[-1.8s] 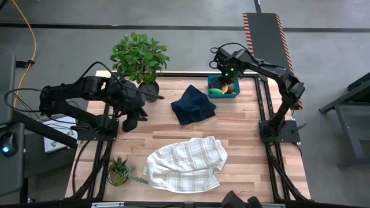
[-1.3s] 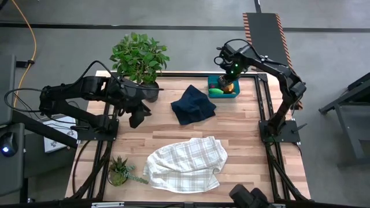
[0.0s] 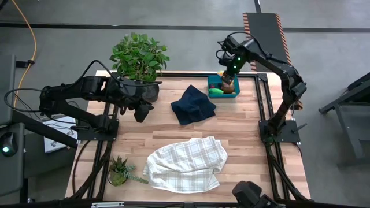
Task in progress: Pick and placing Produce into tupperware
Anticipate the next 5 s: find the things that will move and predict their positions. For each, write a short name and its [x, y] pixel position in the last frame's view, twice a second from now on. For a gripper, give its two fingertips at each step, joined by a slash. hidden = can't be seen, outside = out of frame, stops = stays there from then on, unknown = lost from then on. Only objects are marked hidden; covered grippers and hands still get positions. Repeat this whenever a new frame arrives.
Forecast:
yellow toy banana: [224, 75] [220, 73] [220, 75] [220, 80] [221, 83] [220, 84] [217, 87] stops
robot's left gripper: [152, 105]/[153, 107] [152, 105]/[153, 107] [152, 105]/[154, 107] [152, 105]/[154, 107] [152, 104]/[154, 106] [152, 104]/[154, 106] [144, 93]/[144, 95] [126, 83]/[127, 85] [124, 93]/[124, 95] [132, 98]/[132, 100] [134, 103]/[133, 106]
robot's right gripper: [226, 80]/[228, 77] [221, 74]/[223, 70] [219, 78]/[221, 75] [221, 81]/[223, 78] [223, 85]/[224, 82] [221, 86]/[223, 83] [218, 85]/[221, 81] [208, 74]/[210, 72] [208, 73]/[209, 71] [210, 72]/[211, 71] [209, 76]/[211, 75]

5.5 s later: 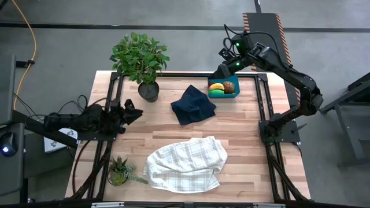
robot's left gripper: [143, 112]/[142, 114] [146, 121]/[145, 123] stops
robot's right gripper: [208, 79]/[209, 78] [204, 67]/[205, 67] [233, 58]/[230, 55] [248, 85]/[243, 78] [233, 114]/[228, 107] [236, 121]/[231, 116] [238, 124]/[235, 116] [233, 120]/[232, 112] [230, 123]/[229, 115] [229, 125]/[228, 118] [229, 125]/[228, 119]

